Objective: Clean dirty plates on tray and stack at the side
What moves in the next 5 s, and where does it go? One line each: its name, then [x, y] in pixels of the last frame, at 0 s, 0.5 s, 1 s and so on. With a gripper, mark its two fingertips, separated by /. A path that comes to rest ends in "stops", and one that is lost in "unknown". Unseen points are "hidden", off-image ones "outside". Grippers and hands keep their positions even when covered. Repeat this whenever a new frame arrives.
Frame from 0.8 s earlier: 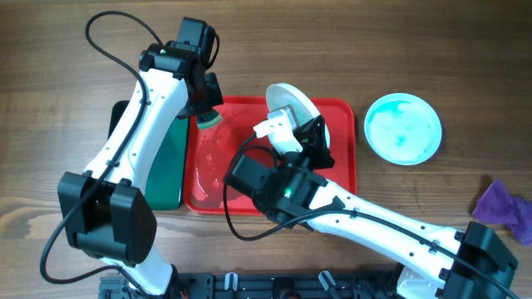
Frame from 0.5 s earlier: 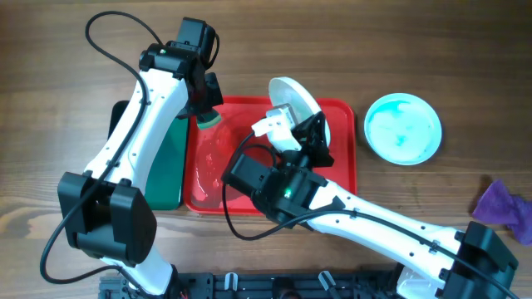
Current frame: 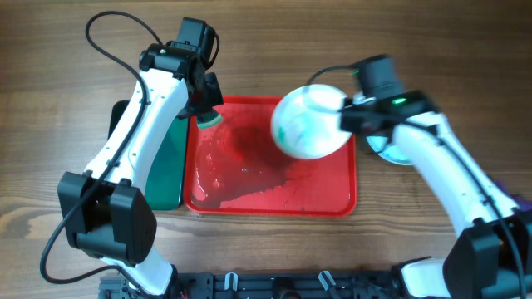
white plate: [311, 121] [411, 126] [404, 128] stops
green sponge: [207, 116] [207, 116] [156, 136] [160, 143] [159, 139] stops
robot's left gripper: [202, 106]/[202, 106] [202, 106]/[202, 106] [151, 127]/[151, 127] [153, 141]/[160, 138] [137, 110]/[177, 96] [140, 110]/[179, 95] [141, 110]/[180, 95] [141, 110]/[180, 95] [141, 110]/[180, 95] [126, 125]/[176, 126] [144, 151]/[190, 156]
robot's right gripper: [353, 119]/[354, 119] [444, 143]/[445, 143] [394, 120]/[417, 130] [336, 125]/[362, 126] [341, 110]/[378, 109] [372, 141]/[421, 134] [383, 138]/[435, 131] [364, 158]/[408, 148] stops

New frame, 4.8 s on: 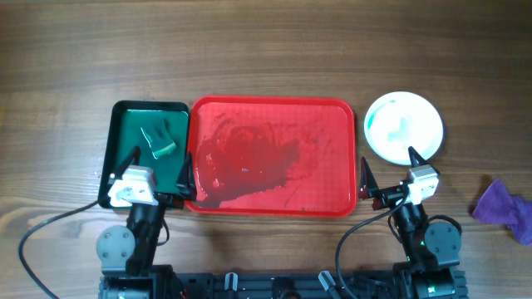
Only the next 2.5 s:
robot's left gripper: [140, 146]/[187, 152] [150, 155]/[193, 160] stops

